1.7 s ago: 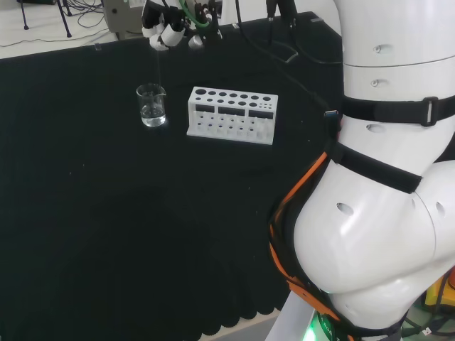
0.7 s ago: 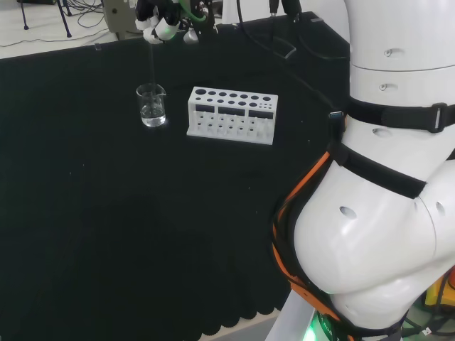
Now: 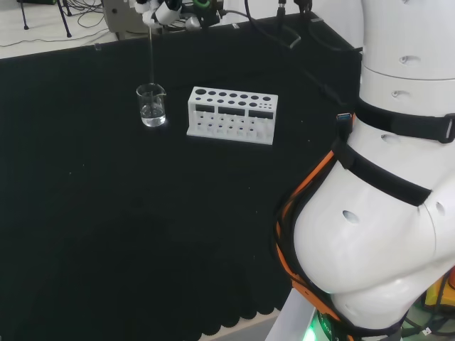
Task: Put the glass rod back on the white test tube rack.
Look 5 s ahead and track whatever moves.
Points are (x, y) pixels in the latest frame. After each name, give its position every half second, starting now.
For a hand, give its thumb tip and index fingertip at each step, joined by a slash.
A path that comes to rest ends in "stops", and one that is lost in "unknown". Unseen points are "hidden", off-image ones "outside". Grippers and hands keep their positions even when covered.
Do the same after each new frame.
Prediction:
glass rod: (151, 51) (160, 45) (170, 38) (181, 33) (196, 32) (213, 32) (228, 34) (234, 36) (236, 37) (237, 35) (237, 33)
five-fingered robot hand: (148, 21)/(141, 9) (158, 17)/(152, 6) (168, 12)/(163, 3) (179, 8)/(175, 0) (195, 8)/(191, 0) (212, 7)/(208, 0) (228, 8)/(223, 0) (234, 10)/(230, 0) (236, 12)/(232, 0) (238, 11)/(234, 0) (238, 8)/(234, 0)

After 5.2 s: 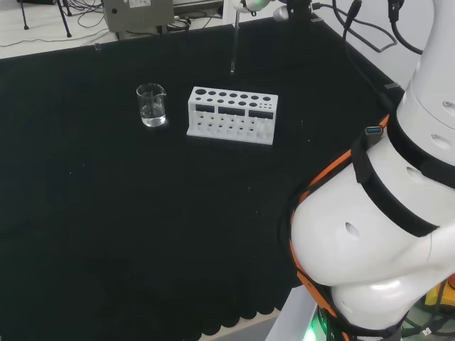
glass rod: (236, 32) (234, 46) (234, 49) (236, 50) (239, 49) (239, 51) (240, 53) (237, 58) (235, 67) stops
five-fingered robot hand: (237, 6)/(233, 0) (235, 21)/(231, 6) (236, 24)/(232, 9) (237, 25)/(233, 11) (240, 25)/(237, 11) (241, 27)/(237, 13) (241, 29)/(237, 15) (240, 33)/(237, 19) (237, 42)/(233, 28) (235, 44)/(231, 31) (237, 46)/(232, 33)

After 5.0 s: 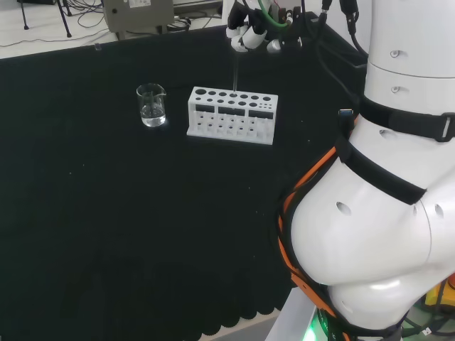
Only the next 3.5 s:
glass rod: (236, 70) (236, 75) (236, 77) (237, 79) stops
five-fingered robot hand: (237, 46)/(232, 33) (237, 50)/(232, 38) (238, 52)/(233, 40) (238, 55)/(234, 43) (240, 60)/(235, 46) (243, 56)/(232, 32) (248, 47)/(236, 21) (251, 41)/(238, 13)

